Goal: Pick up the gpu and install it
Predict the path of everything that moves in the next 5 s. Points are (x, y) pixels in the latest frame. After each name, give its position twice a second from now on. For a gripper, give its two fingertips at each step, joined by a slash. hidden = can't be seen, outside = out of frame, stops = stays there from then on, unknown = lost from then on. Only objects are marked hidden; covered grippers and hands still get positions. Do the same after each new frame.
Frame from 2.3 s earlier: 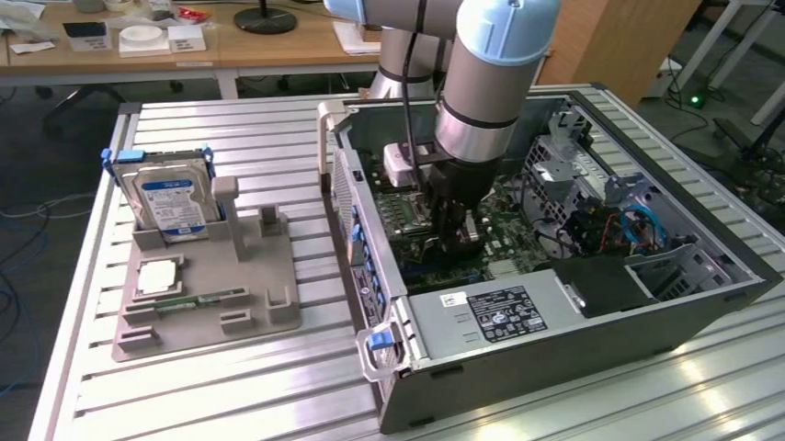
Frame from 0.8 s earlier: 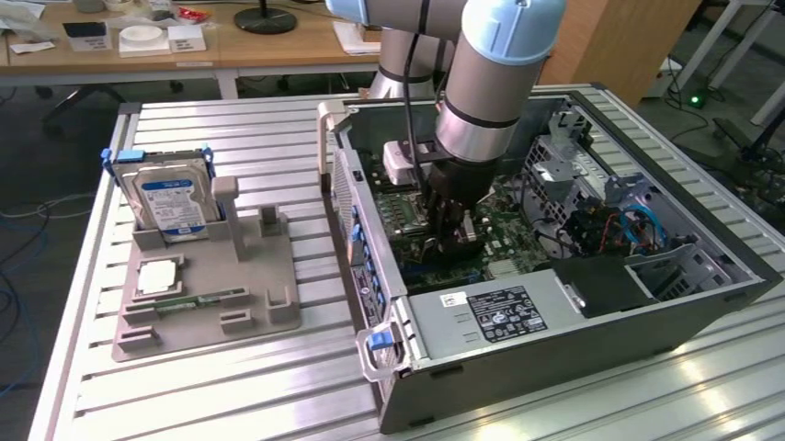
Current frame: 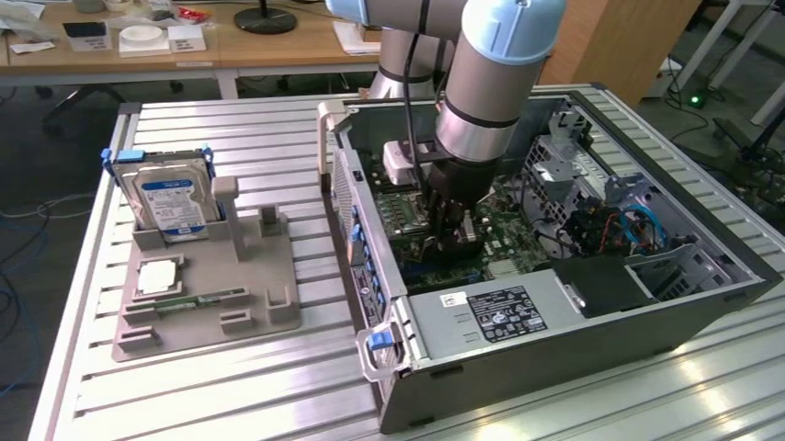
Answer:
gripper: (431, 242)/(437, 256) (432, 244)/(436, 254) (432, 244)/(436, 254) (431, 246)/(435, 256) (431, 247)/(435, 257) (431, 247)/(435, 257) (431, 247)/(435, 257) (430, 244)/(436, 257) (432, 237)/(438, 251) (435, 230)/(441, 244) (437, 223)/(443, 236)

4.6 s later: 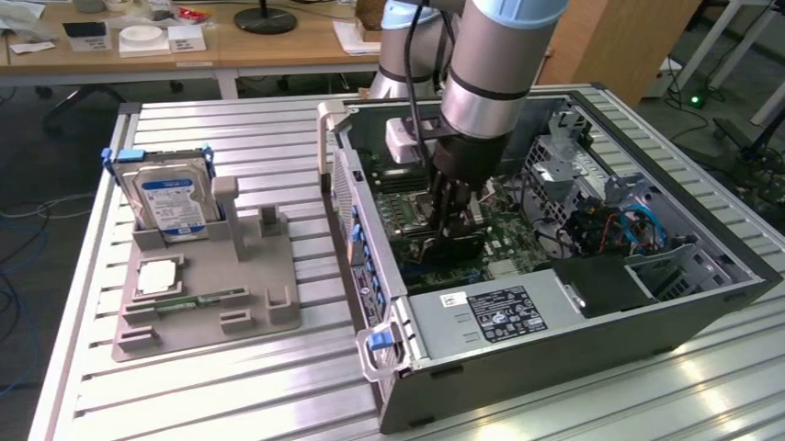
gripper: (435, 229)/(441, 242) (437, 223)/(443, 236) (439, 227)/(442, 233) (440, 229)/(440, 230) (440, 229)/(440, 230) (440, 229)/(440, 230) (434, 231)/(434, 231) (418, 234)/(418, 234) (407, 235)/(407, 236) (406, 231)/(407, 231) (404, 225)/(404, 225)

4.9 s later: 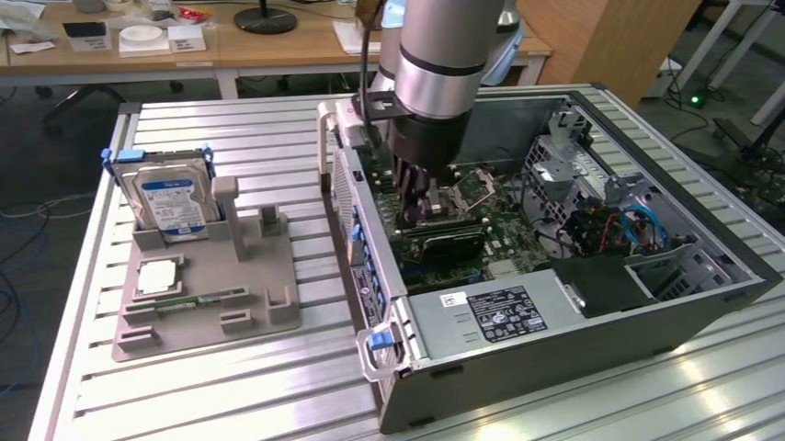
gripper: (404, 226)/(405, 227) (401, 220)/(402, 221) (400, 220)/(400, 220) (390, 221)/(390, 222) (388, 222)/(388, 222) (384, 222)/(384, 222) (385, 224)/(385, 224) (386, 226)/(386, 226) stops

